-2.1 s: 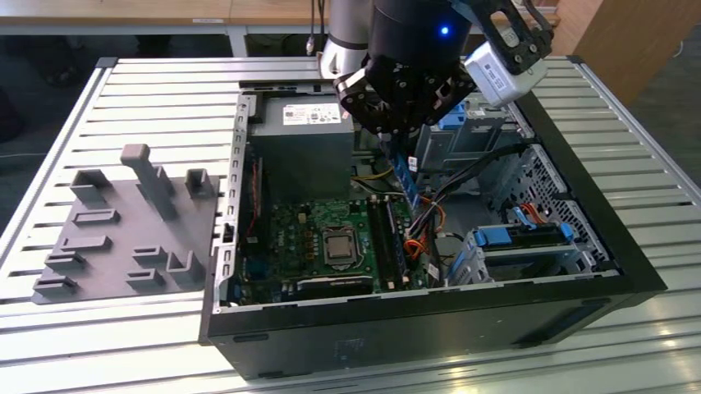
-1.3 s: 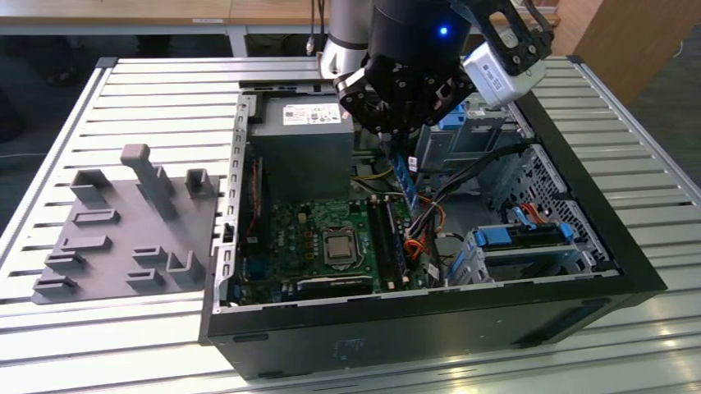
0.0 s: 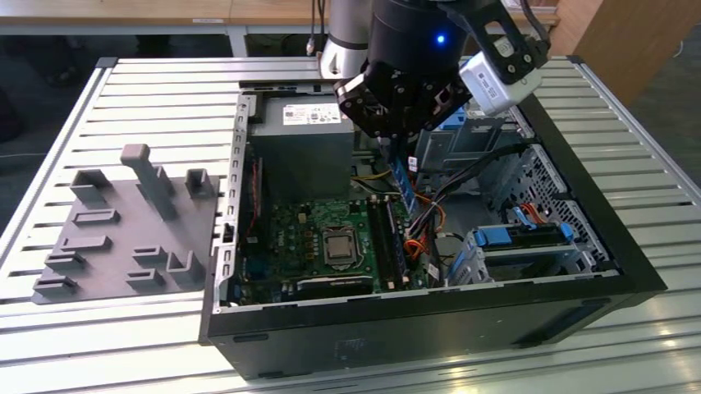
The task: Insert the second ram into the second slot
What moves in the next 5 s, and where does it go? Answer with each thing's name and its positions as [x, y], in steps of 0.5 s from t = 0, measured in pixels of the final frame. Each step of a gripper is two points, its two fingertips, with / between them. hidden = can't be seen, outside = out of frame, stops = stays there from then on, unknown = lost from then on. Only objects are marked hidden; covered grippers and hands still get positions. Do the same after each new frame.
blue RAM stick: [396, 166] [395, 174] [394, 179] [394, 180] [394, 182] [394, 183] [394, 184] stops
gripper: [394, 169]/[391, 169] [394, 173]/[390, 173] [393, 181]/[389, 181] [393, 182]/[389, 183] [392, 183]/[389, 184] [392, 185]/[389, 185] stops

